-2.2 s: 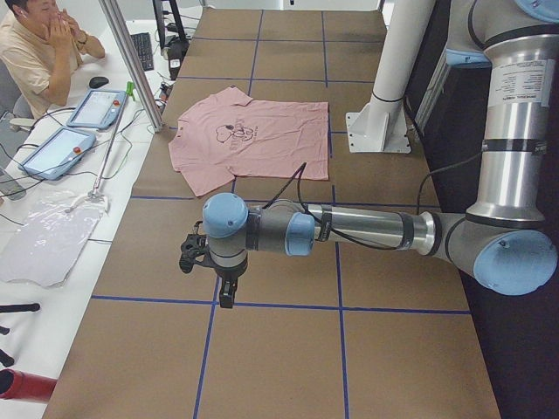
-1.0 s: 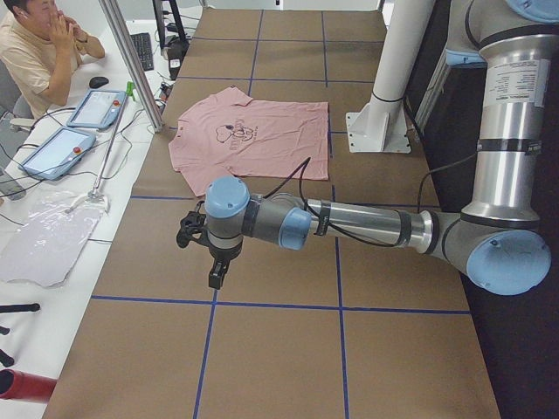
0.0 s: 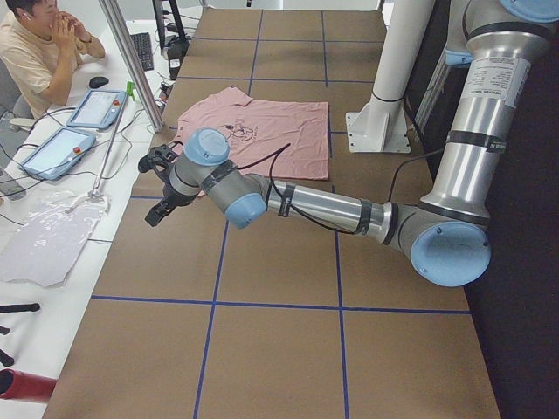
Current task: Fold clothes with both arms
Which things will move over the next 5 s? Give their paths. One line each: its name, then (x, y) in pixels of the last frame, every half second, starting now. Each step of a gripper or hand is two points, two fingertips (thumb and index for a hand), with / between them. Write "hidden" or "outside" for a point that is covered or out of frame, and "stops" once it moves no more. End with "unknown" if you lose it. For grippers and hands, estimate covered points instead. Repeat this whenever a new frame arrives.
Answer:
hand on the left: (52, 30)/(59, 16) (59, 30)/(67, 20) (66, 31)/(74, 24) (69, 31)/(77, 26) (60, 30)/(67, 21) (51, 29)/(56, 16) (47, 28)/(52, 15) (49, 28)/(54, 17) (51, 28)/(56, 18) (54, 33)/(60, 26) (58, 44)/(66, 40)
hand on the right: (65, 22)/(61, 12) (70, 25)/(68, 16) (75, 28)/(75, 20) (78, 29)/(78, 21) (71, 25)/(71, 17) (64, 21)/(63, 12) (61, 20)/(59, 10) (62, 20)/(58, 12) (63, 21)/(58, 13) (57, 27)/(56, 22) (46, 39)/(52, 36)
robot's left gripper: (155, 222)/(178, 203) (152, 207)/(174, 188) stops
robot's right gripper: (248, 8)/outside (236, 29)/(236, 21) (230, 62)/(232, 55) (229, 79)/(231, 74) (229, 86)/(231, 81) (230, 89)/(233, 84) (230, 89)/(232, 85) (230, 88)/(230, 87) (224, 89)/(224, 89) (220, 98)/(220, 98) (221, 104)/(221, 103)

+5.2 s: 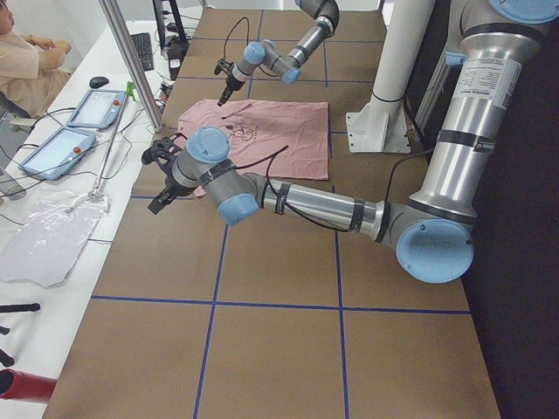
hand on the left: (59, 48)/(68, 45) (61, 50)/(70, 52) (44, 41)/(48, 40) (26, 30)/(23, 27) (17, 23)/(11, 18) (18, 22)/(13, 16) (20, 21)/(16, 15) (40, 35)/(42, 31) (64, 52)/(73, 54) (54, 50)/(53, 48) (49, 48)/(42, 45)
robot's left gripper: (156, 209)/(178, 190) (173, 198)/(194, 181) (186, 193)/(198, 175) (187, 189)/(192, 178) (190, 195)/(194, 185) (194, 198)/(198, 189) (197, 197)/(199, 191) (198, 189)/(198, 189) (197, 168)/(197, 168) (205, 150)/(205, 150) (203, 150)/(203, 149)
robot's right gripper: (220, 106)/(222, 101) (213, 88)/(216, 78) (221, 49)/(221, 41) (227, 39)/(225, 31) stops

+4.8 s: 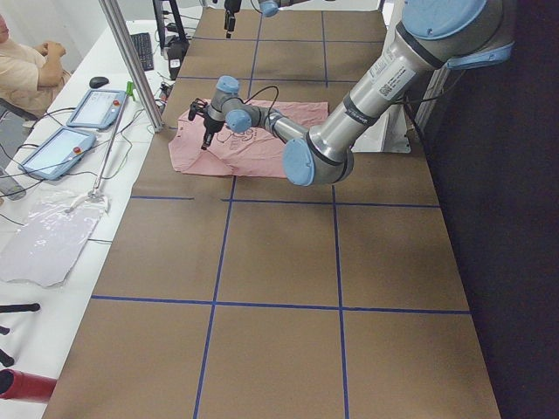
robot's left gripper: (204, 149)/(204, 149) (204, 146)/(205, 142) (219, 140)/(225, 125) (254, 140)/(260, 123) (295, 158)/(298, 140) (322, 173)/(321, 159) (325, 179)/(324, 166) (324, 179)/(324, 171) stops
robot's right gripper: (228, 39)/(226, 31) (228, 40)/(226, 32) (242, 52)/(242, 46) (283, 79)/(284, 73) (315, 93)/(316, 86) (320, 95)/(320, 88) (320, 95)/(320, 88) (320, 96)/(320, 89) (320, 96)/(320, 89) (321, 96)/(321, 89) (322, 101)/(323, 94)

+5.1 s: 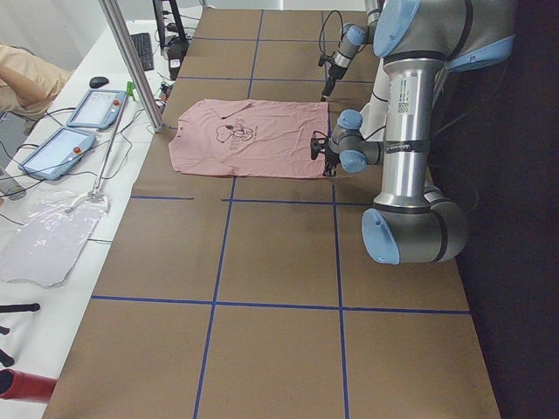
pink T-shirt: (250, 139) (250, 139) (250, 139) (251, 138) (254, 134) (258, 131) (270, 128) (268, 130) (261, 134) (256, 136) (251, 137)
robot's left gripper: (325, 175)/(325, 175) (325, 175)/(325, 174) (325, 175)/(325, 175) (325, 176)/(325, 176) (326, 173)/(326, 172) (332, 148)/(332, 148) (343, 102)/(343, 101) (310, 111)/(310, 111) (264, 128)/(264, 128) (240, 139)/(240, 139) (219, 160)/(219, 159)
robot's right gripper: (323, 102)/(324, 96) (322, 108)/(324, 103) (322, 107)/(324, 103) (323, 107)/(324, 104) (323, 104)/(323, 104) (329, 82)/(329, 81) (337, 54)/(337, 54) (315, 66)/(315, 66) (271, 74)/(271, 74) (247, 79)/(247, 79) (232, 90)/(232, 89)

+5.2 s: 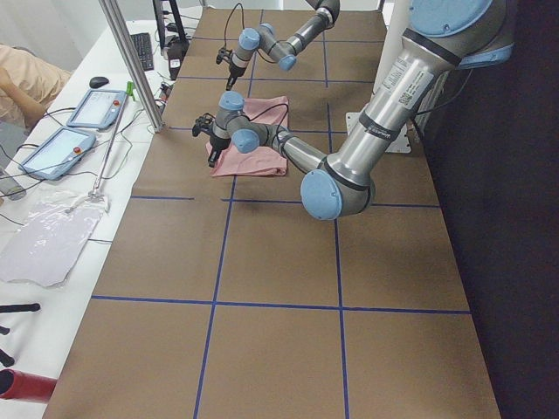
pink T-shirt: (249, 138) (249, 138) (249, 138) (249, 138) (249, 138) (249, 138) (247, 140) (240, 148) (233, 153) (226, 156) (221, 159)
robot's left gripper: (213, 166)/(213, 165) (209, 168)/(217, 155) (246, 166)/(253, 150) (281, 169)/(283, 157) (285, 174)/(286, 163) (285, 174)/(286, 168) (283, 173)/(283, 172) (247, 189)/(247, 188) (192, 195)/(192, 195) (168, 197)/(171, 193) (159, 199)/(173, 186)
robot's right gripper: (229, 91)/(229, 90) (228, 91)/(231, 81) (233, 88)/(235, 77) (235, 89)/(237, 78) (235, 89)/(237, 78) (235, 89)/(238, 78) (236, 89)/(238, 78) (237, 91)/(239, 79) (237, 91)/(239, 80) (237, 92)/(239, 80) (231, 105)/(236, 95)

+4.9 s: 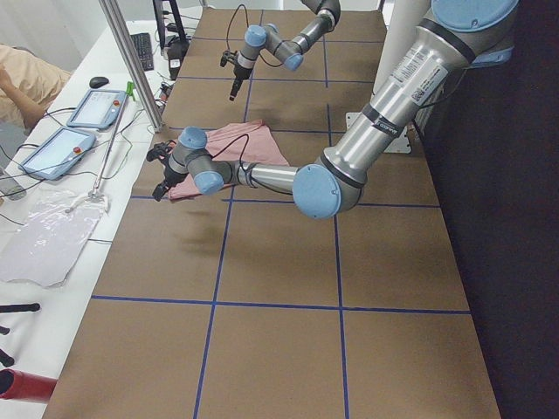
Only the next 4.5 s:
pink T-shirt: (221, 159) (221, 159) (221, 159) (221, 159) (221, 159) (222, 158) (235, 146) (247, 137) (255, 132) (255, 132)
robot's left gripper: (159, 199)/(172, 188) (159, 197)/(175, 184) (159, 197)/(175, 184) (159, 197)/(175, 184) (160, 197)/(175, 184) (160, 197)/(175, 184) (162, 194)/(177, 180) (164, 192)/(179, 178) (177, 180)/(190, 165) (232, 155)/(238, 137)
robot's right gripper: (232, 101)/(236, 90) (230, 122)/(235, 115) (235, 127)/(238, 121) (238, 128)/(240, 122) (238, 127)/(240, 124) (239, 125)/(239, 125) (250, 114)/(250, 114) (282, 105)/(282, 105) (292, 102)/(292, 98) (294, 87)/(293, 80)

